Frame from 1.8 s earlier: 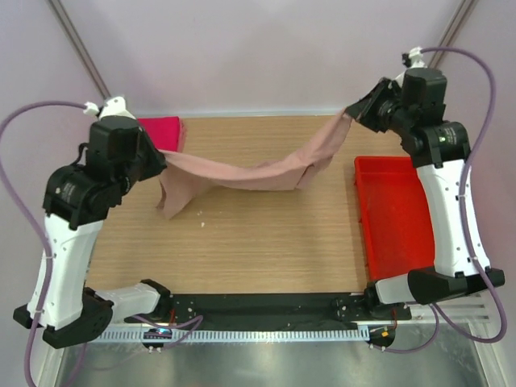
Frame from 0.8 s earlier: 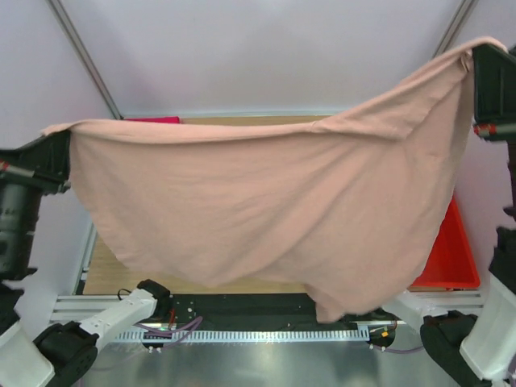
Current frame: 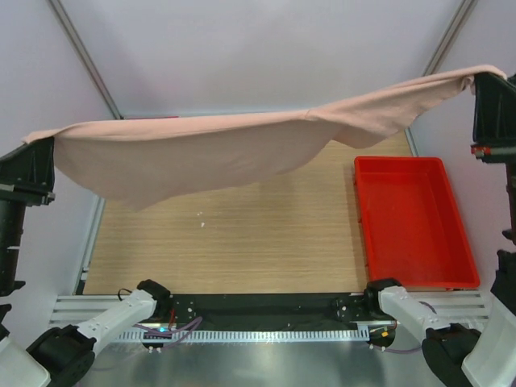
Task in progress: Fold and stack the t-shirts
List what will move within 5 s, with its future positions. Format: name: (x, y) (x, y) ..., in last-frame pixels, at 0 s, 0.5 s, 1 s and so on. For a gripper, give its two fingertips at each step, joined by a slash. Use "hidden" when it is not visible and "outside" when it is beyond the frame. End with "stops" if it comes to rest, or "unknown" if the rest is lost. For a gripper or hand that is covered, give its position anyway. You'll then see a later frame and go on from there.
dusty pink t-shirt: (234, 143) (262, 175) (278, 217) (264, 208) (259, 204) (259, 203) (260, 208) (261, 212) stops
robot's left gripper: (49, 130)/(50, 130) (39, 118)/(39, 118) (164, 147)/(165, 147) (174, 168)/(174, 168) (173, 160)/(173, 159) (166, 156)/(167, 156) (166, 167)/(166, 167) (167, 183)/(167, 183) (170, 196)/(170, 196) (171, 201)/(171, 201) (170, 203)/(170, 203)
robot's right gripper: (482, 61)/(482, 61) (490, 35)/(490, 35) (350, 80)/(350, 80) (322, 121)/(322, 121) (320, 119)/(320, 119) (336, 125)/(336, 125) (337, 132)/(337, 132) (338, 166)/(338, 166) stops

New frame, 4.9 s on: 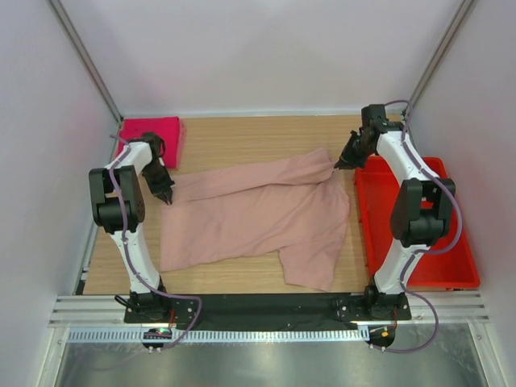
robot's left gripper: (170, 203)/(170, 203) (169, 204)/(170, 204) (166, 204)/(172, 201) (167, 185)/(173, 181) (175, 198)/(179, 195) (174, 198)/(178, 195) (168, 200)/(172, 197) (167, 200)/(171, 197) (161, 201)/(168, 196) (157, 188)/(166, 182) (199, 203)/(206, 199)
robot's right gripper: (337, 168)/(337, 168) (340, 179)/(340, 179) (341, 187)/(342, 188) (337, 151)/(345, 155) (325, 155)/(333, 159) (322, 153)/(329, 157) (316, 153)/(320, 155) (322, 148)/(322, 148) (330, 144)/(338, 147) (290, 173)/(299, 174) (292, 187)/(297, 187)

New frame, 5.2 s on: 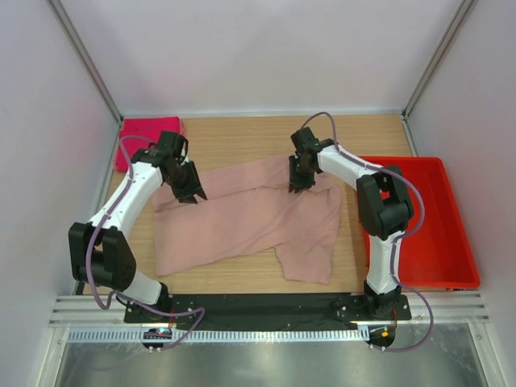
robot's left gripper: (198, 201)/(206, 198) (198, 201)/(206, 197) (199, 203)/(206, 200) (201, 207)/(208, 203) (199, 208)/(207, 203) (199, 207)/(207, 203) (200, 207)/(208, 203) (204, 207)/(211, 203) (205, 208)/(213, 204) (202, 203)/(209, 200) (180, 198)/(187, 193)
robot's right gripper: (290, 191)/(295, 191) (289, 166)/(293, 166) (293, 158)/(303, 159) (312, 168)/(323, 175) (305, 171)/(312, 176) (293, 177)/(298, 181) (289, 160)/(289, 160) (297, 182)/(298, 183) (302, 199)/(302, 199) (309, 181)/(314, 186) (307, 150)/(319, 156)

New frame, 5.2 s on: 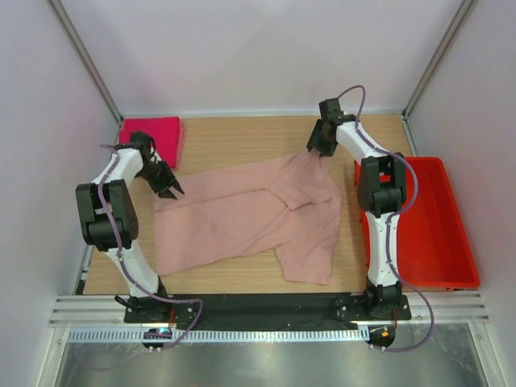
dusty pink t-shirt: (256, 213) (256, 213) (256, 213) (256, 213) (256, 213) (256, 213) (256, 213) (256, 213) (256, 212) (255, 207) (254, 202)
robot's left gripper: (177, 197)/(183, 192) (172, 196)/(177, 191) (171, 195)/(176, 190) (167, 189)/(172, 184) (167, 193)/(172, 188) (167, 193)/(172, 189) (167, 193)/(172, 189) (167, 193)/(172, 188) (167, 193)/(172, 188) (167, 190)/(172, 185) (158, 185)/(167, 176)
robot's right gripper: (310, 151)/(320, 155) (319, 153)/(319, 153) (321, 160)/(328, 163) (313, 148)/(326, 155) (311, 147)/(320, 152) (317, 155)/(317, 155) (323, 159)/(325, 159) (315, 144)/(327, 148) (314, 151)/(321, 153) (318, 146)/(318, 146) (313, 135)/(324, 142)

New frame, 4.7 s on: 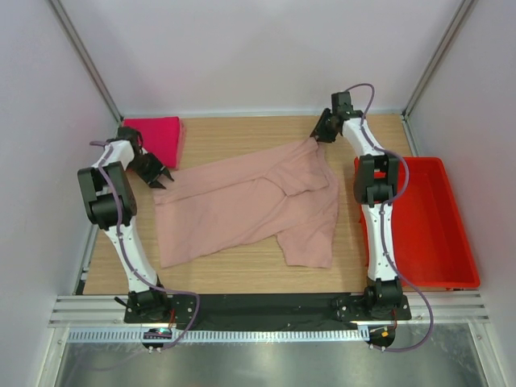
robot's left gripper: (165, 187)/(172, 180) (150, 183)/(161, 173) (170, 244)/(177, 235) (164, 263)/(170, 253) (160, 260)/(166, 249) (162, 270)/(169, 254) (163, 272)/(167, 260) (164, 264)/(164, 262) (164, 266)/(166, 261) (163, 268)/(165, 261) (165, 262)/(166, 262)
robot's right gripper: (312, 136)/(318, 139) (321, 136)/(335, 142) (300, 210)/(316, 211) (318, 243)/(330, 245) (323, 251)/(334, 254) (320, 251)/(331, 255) stops

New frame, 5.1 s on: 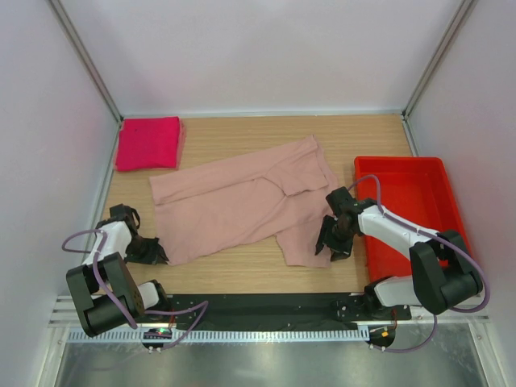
robot's right gripper: (317, 253)/(331, 259) (322, 251)/(322, 251) (291, 204)/(301, 207) (290, 211)/(305, 215) (286, 207)/(300, 211) (289, 209)/(301, 211) (283, 206)/(299, 206) (283, 211)/(298, 208) (290, 208)/(300, 205) (297, 206)/(297, 206) (338, 216)/(338, 216)

